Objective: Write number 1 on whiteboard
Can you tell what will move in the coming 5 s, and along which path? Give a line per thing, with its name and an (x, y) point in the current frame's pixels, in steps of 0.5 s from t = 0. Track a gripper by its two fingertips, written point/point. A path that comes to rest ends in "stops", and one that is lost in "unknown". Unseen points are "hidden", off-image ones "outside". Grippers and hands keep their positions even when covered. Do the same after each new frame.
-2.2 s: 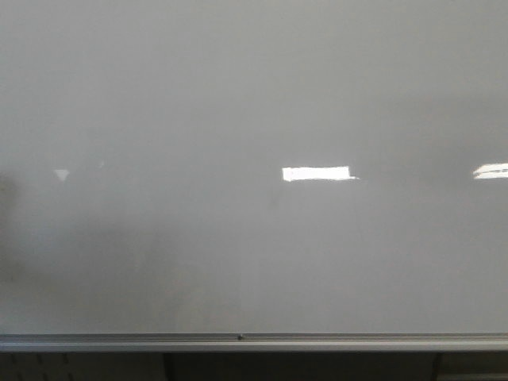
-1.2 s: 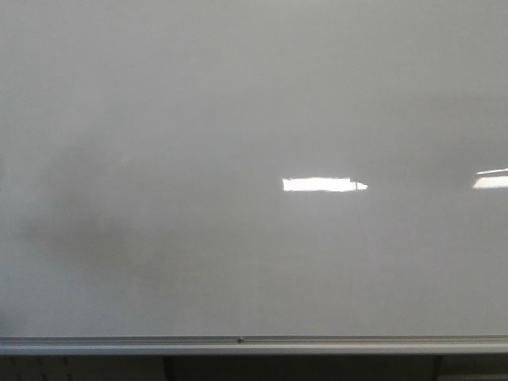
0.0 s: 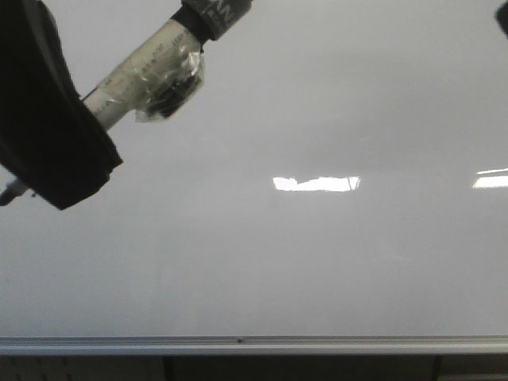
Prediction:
white marker with black cap and taped lump: (132, 86) (132, 80) (133, 74) (166, 76) (273, 68) (354, 62) (343, 107) (334, 137) (333, 173) (337, 204) (344, 131)
left gripper: (86, 190)/(103, 171) (84, 194)/(101, 172) (83, 198)/(99, 174) (77, 187)/(93, 166) (63, 171)/(81, 152) outside outside outside outside outside outside
right gripper: (506, 0)/(503, 22) (371, 1)/(371, 27) (233, 3)/(239, 31) (220, 11)/(229, 36) (300, 19)/(312, 34) (376, 28)/(384, 35) (358, 78)/(367, 84) (345, 110)/(354, 117) (338, 145)/(348, 152) (335, 183)/(345, 191) outside

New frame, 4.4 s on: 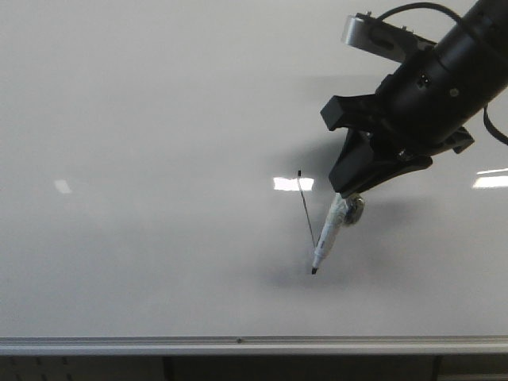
white marker with black cap and taped lump: (336, 216) (343, 143) (350, 71) (346, 27) (325, 27) (303, 26) (278, 21) (254, 12) (250, 16) (184, 32) (39, 95)
left gripper: outside outside outside outside outside outside (130, 23)/(130, 70) (282, 68)/(252, 105) (275, 86)/(254, 115) (191, 96)/(179, 111) (40, 143)/(37, 153)
right gripper: (335, 183)/(345, 191) outside outside outside outside outside outside outside outside outside (452, 0)/(438, 5)

